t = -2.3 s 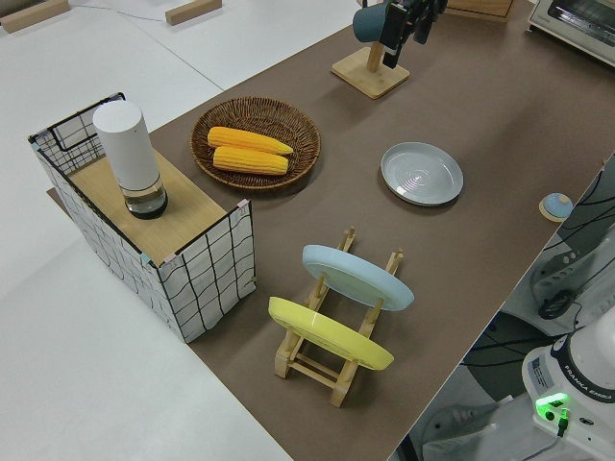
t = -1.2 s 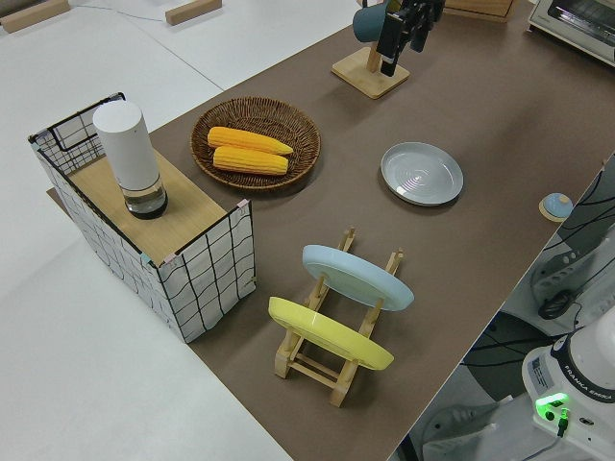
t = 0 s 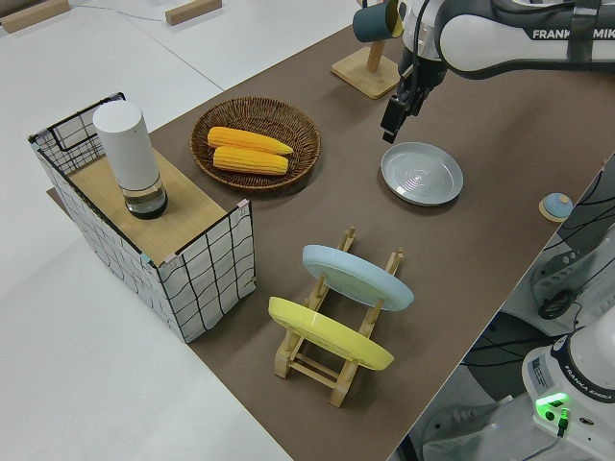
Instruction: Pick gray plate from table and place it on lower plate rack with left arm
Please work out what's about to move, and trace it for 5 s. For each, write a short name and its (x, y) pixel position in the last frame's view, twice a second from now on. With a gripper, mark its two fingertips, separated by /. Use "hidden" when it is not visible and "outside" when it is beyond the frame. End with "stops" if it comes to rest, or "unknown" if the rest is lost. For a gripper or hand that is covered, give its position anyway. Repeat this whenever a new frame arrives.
gray plate: (422, 174) (422, 174) (422, 174) (422, 174) (422, 174) (422, 173) (422, 172) (422, 170) (423, 167) (432, 147) (447, 116)
black robot gripper: (388, 141)/(412, 114) (393, 166)/(415, 138) (399, 190)/(418, 162) (403, 209)/(420, 181) (404, 208)/(417, 186) (406, 206)/(415, 190) (408, 202)/(413, 193) (409, 197)/(412, 191) (411, 190)/(414, 184) (420, 167)/(422, 161) (434, 132)/(436, 126)

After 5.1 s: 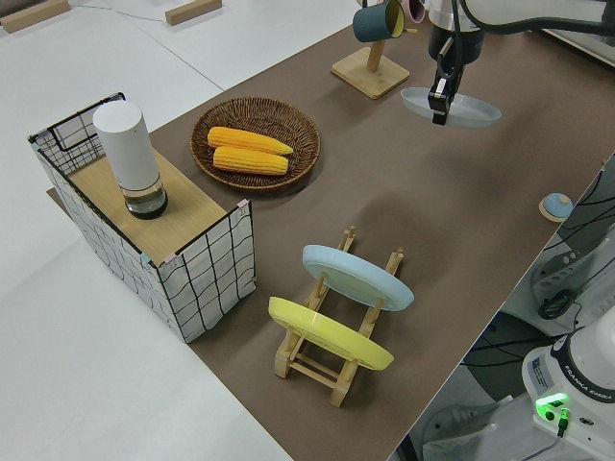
gray plate: (451, 108) (443, 124) (432, 143) (413, 164) (400, 184) (390, 204) (381, 224) (379, 230) (379, 235) stops
black robot gripper: (438, 123)/(440, 116) (433, 131)/(435, 126) (424, 141)/(427, 137) (409, 153)/(412, 149) (400, 170)/(403, 166) (395, 191)/(398, 187) (390, 211)/(393, 208) (388, 216)/(392, 211) (387, 219)/(392, 212) (392, 188)/(398, 178) (405, 149)/(414, 132)

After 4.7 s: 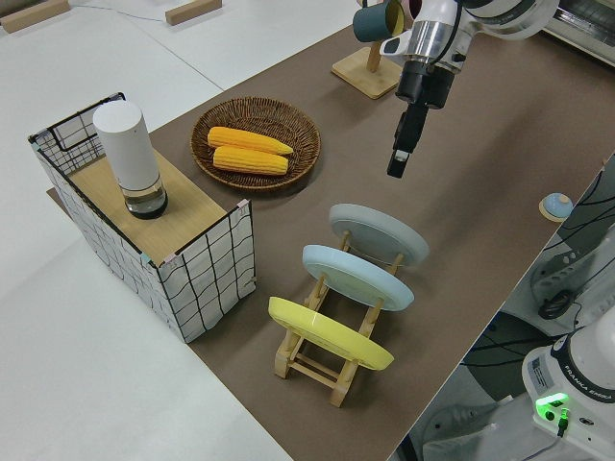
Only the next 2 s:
black robot gripper: (394, 176)/(400, 165) (411, 135)/(421, 116) (411, 108)/(428, 85) (408, 84)/(431, 59) (405, 60)/(434, 34)

